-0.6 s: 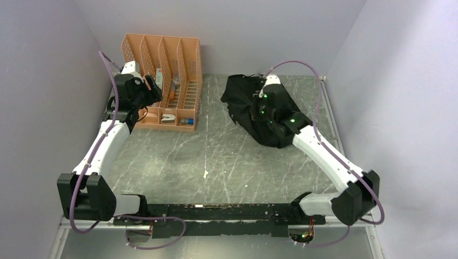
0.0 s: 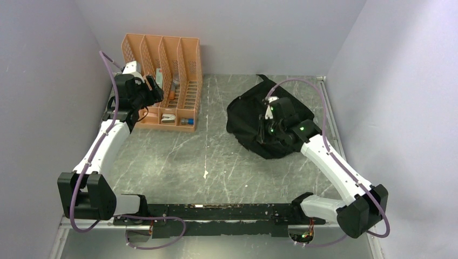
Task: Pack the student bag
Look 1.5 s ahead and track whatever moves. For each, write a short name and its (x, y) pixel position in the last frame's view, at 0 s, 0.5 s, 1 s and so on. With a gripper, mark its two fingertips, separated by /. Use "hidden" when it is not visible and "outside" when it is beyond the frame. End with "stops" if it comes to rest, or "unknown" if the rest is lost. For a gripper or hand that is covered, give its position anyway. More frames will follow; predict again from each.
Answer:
robot's left gripper: (148, 95)/(162, 91) (156, 93)/(169, 92) (151, 107)/(168, 108) (143, 115)/(163, 114)
robot's right gripper: (257, 138)/(260, 137) (253, 124)/(266, 123) (258, 110)/(278, 111) (261, 114)/(282, 118)

